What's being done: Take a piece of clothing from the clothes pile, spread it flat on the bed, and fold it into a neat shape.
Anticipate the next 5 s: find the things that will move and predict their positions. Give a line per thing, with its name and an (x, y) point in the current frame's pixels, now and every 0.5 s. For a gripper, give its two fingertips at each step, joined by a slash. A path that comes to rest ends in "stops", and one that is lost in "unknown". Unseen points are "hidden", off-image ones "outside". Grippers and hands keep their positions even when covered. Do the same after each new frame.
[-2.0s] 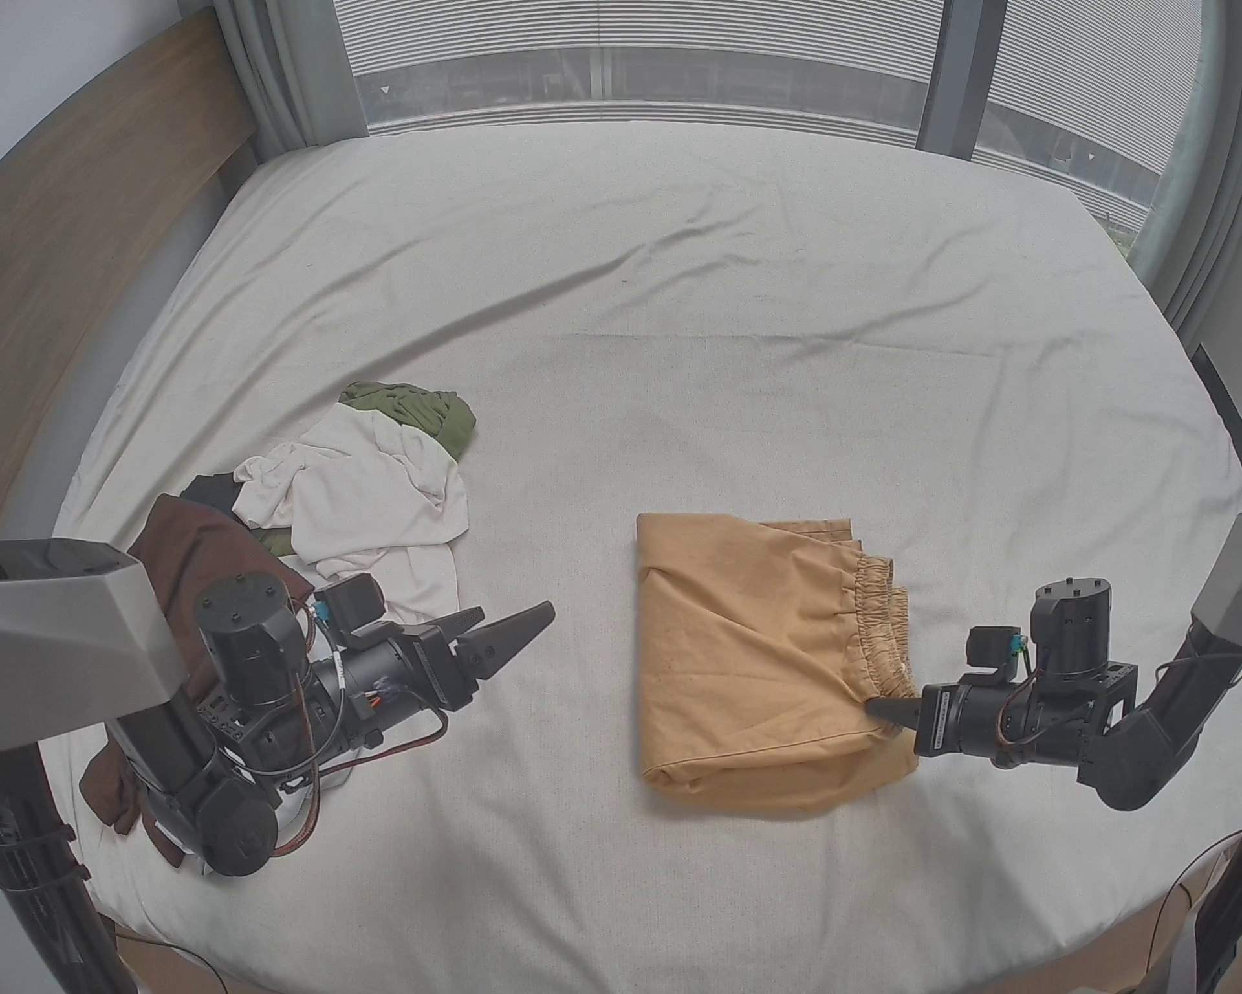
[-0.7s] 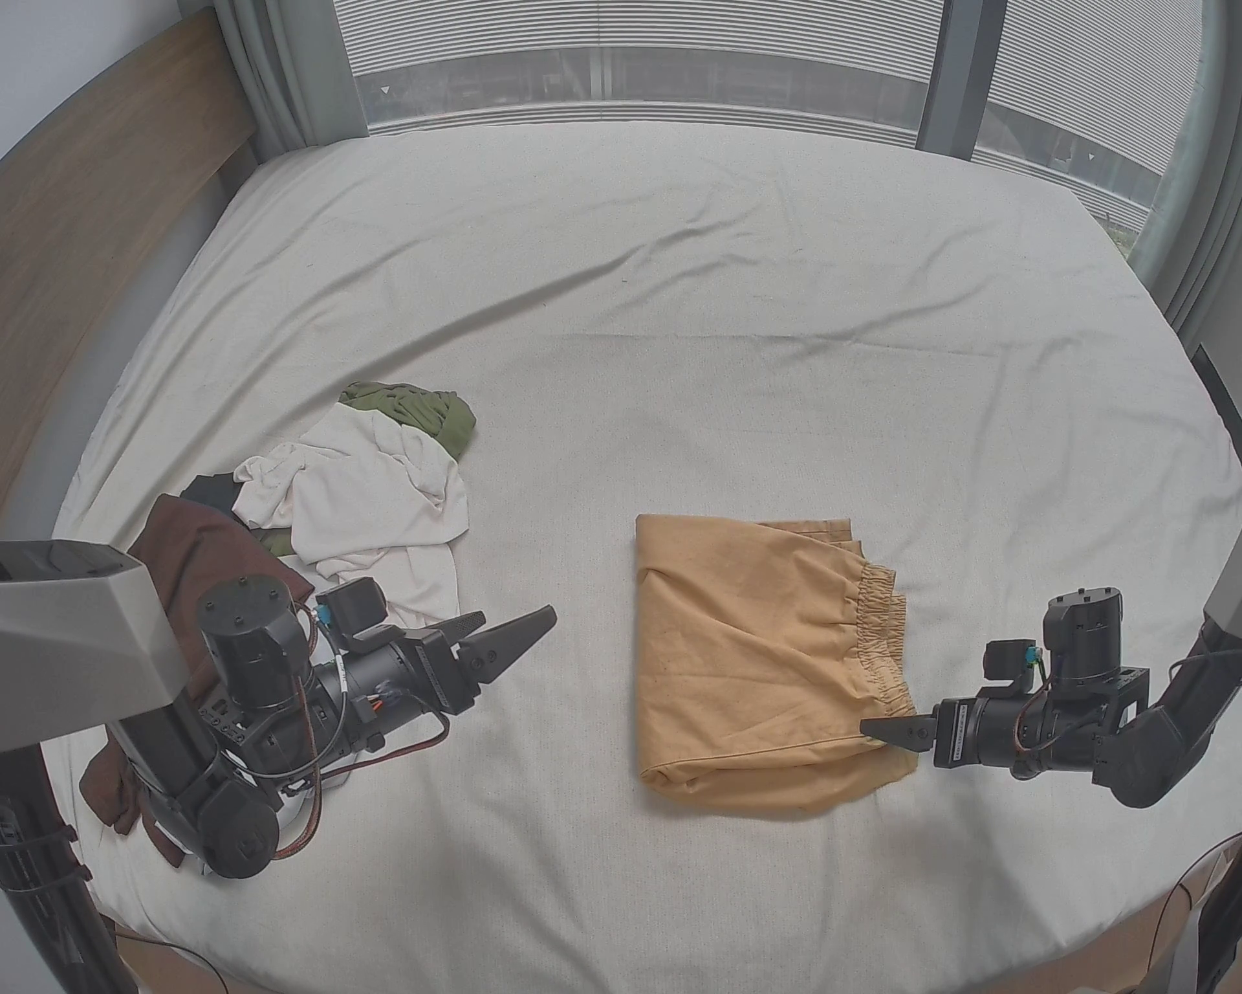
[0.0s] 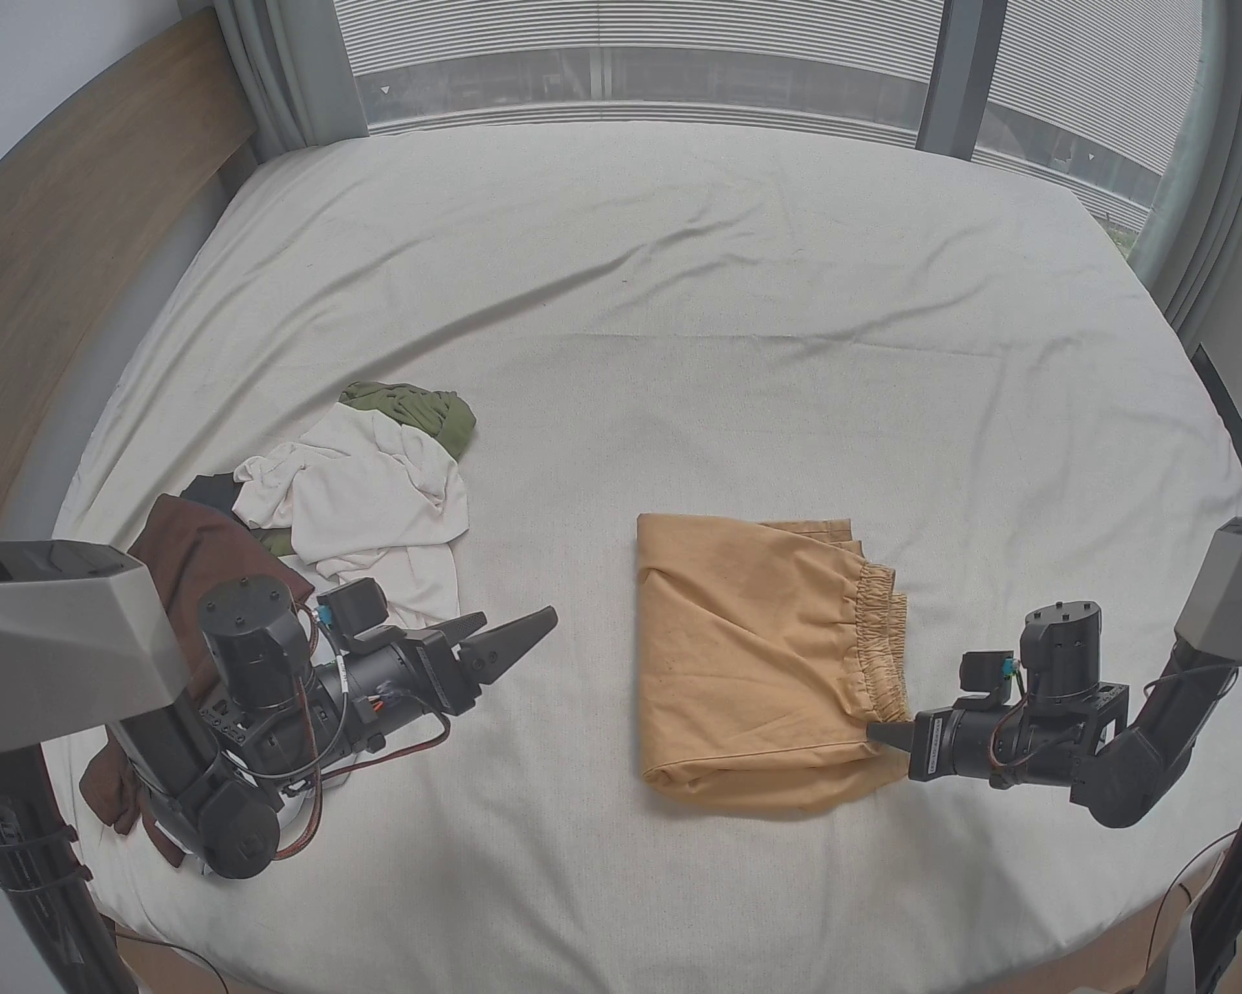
tan folded shorts: (769, 664) (774, 670) (774, 670) (774, 670) (774, 670) (772, 670) (763, 667) (756, 652) (741, 638) (730, 580) (719, 511)
robot's left gripper: (483, 616)/(551, 615) (483, 617)/(551, 617) (483, 617)/(551, 617) (484, 617)/(552, 617) (484, 616)/(552, 617) (483, 615)/(551, 615) (481, 609)/(549, 609) (477, 600)/(544, 600) (478, 599)/(545, 598) stops
robot's right gripper: (873, 729)/(879, 728) (871, 765)/(878, 763) (862, 740)/(927, 726) (858, 733)/(919, 729) (831, 700)/(877, 716) (820, 724)/(860, 744) (824, 721)/(833, 724) (809, 671)/(817, 671) (786, 631)/(793, 631) (774, 518)/(782, 523) (763, 418)/(772, 426)

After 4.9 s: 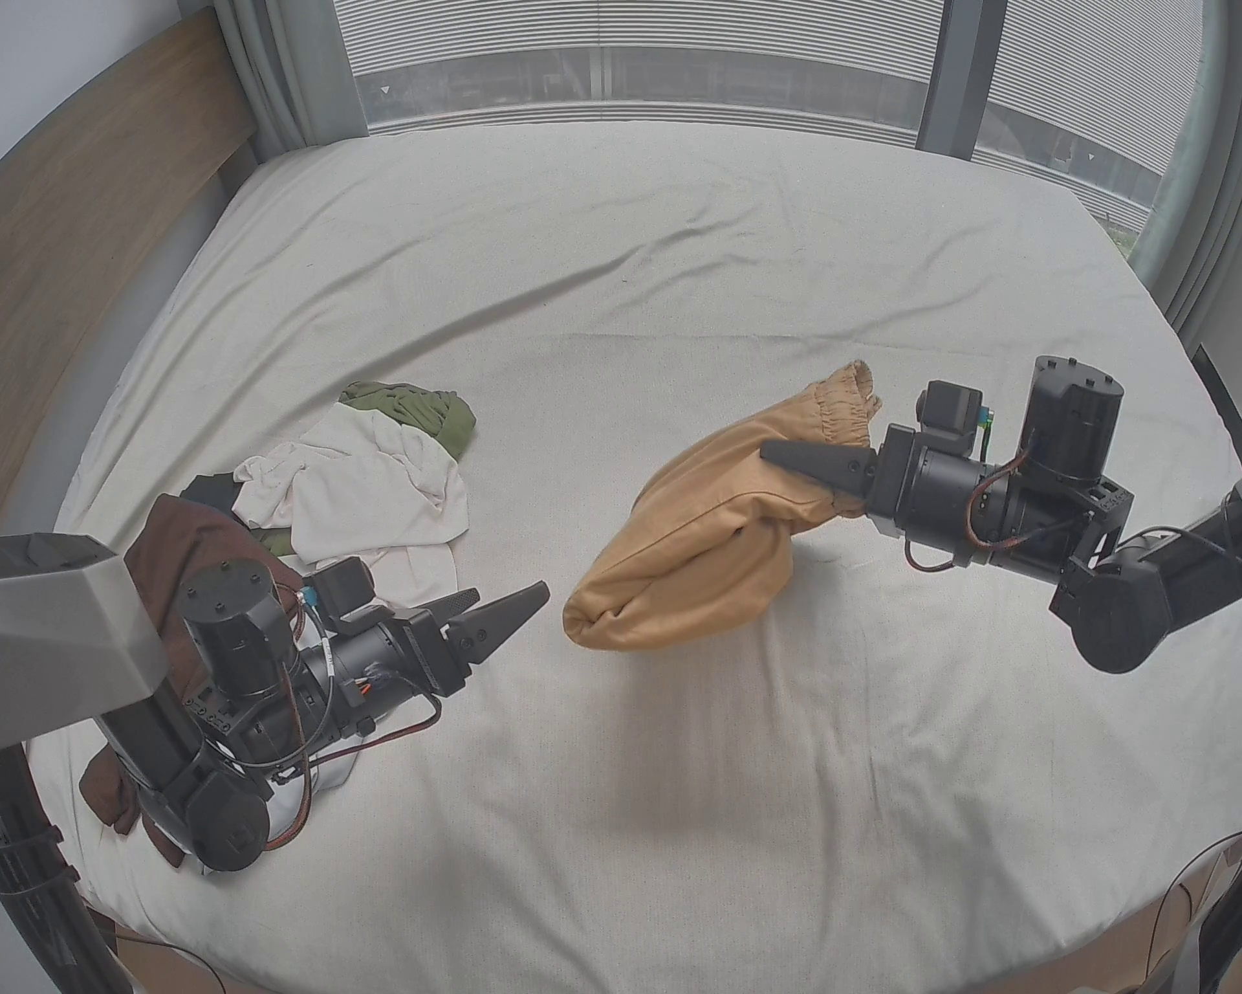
tan folded shorts: (722, 526) (708, 448) (688, 416) (686, 360) (690, 345) (686, 394) (682, 449) (693, 462) (701, 468) stops
robot's right gripper: (765, 435)/(773, 443) (748, 369)/(757, 378) (716, 347)/(725, 356) (714, 286)/(724, 296) (730, 245)/(739, 256) (706, 354)/(715, 362) (733, 447)/(745, 453) (746, 502)/(761, 508) (797, 464)/(856, 488) (781, 399)/(841, 424) (729, 464)/(792, 483)

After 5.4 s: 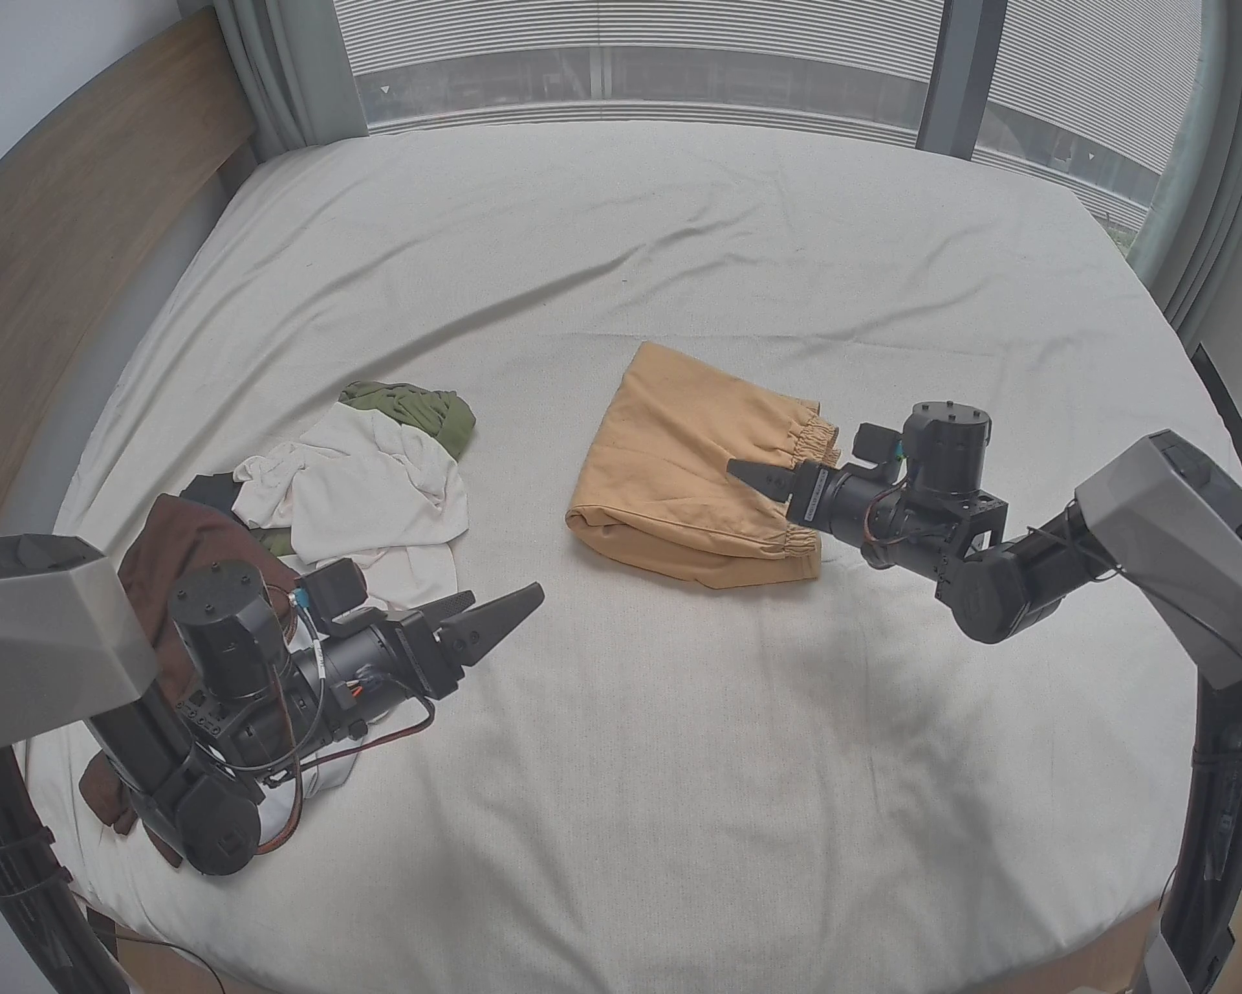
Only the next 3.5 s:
robot's left gripper: (468, 591)/(534, 588) (384, 565)/(438, 563) (210, 585)/(239, 604) (121, 763)/(163, 837) (62, 826)/(147, 873) (52, 830)/(140, 879) stops
robot's right gripper: (736, 453)/(800, 473) (893, 407)/(954, 432) (1172, 525)/(1191, 523) (1230, 735)/outside (1175, 811)/(1233, 772) (1196, 793)/outside (1199, 797)/outside (1173, 827)/(1236, 784)

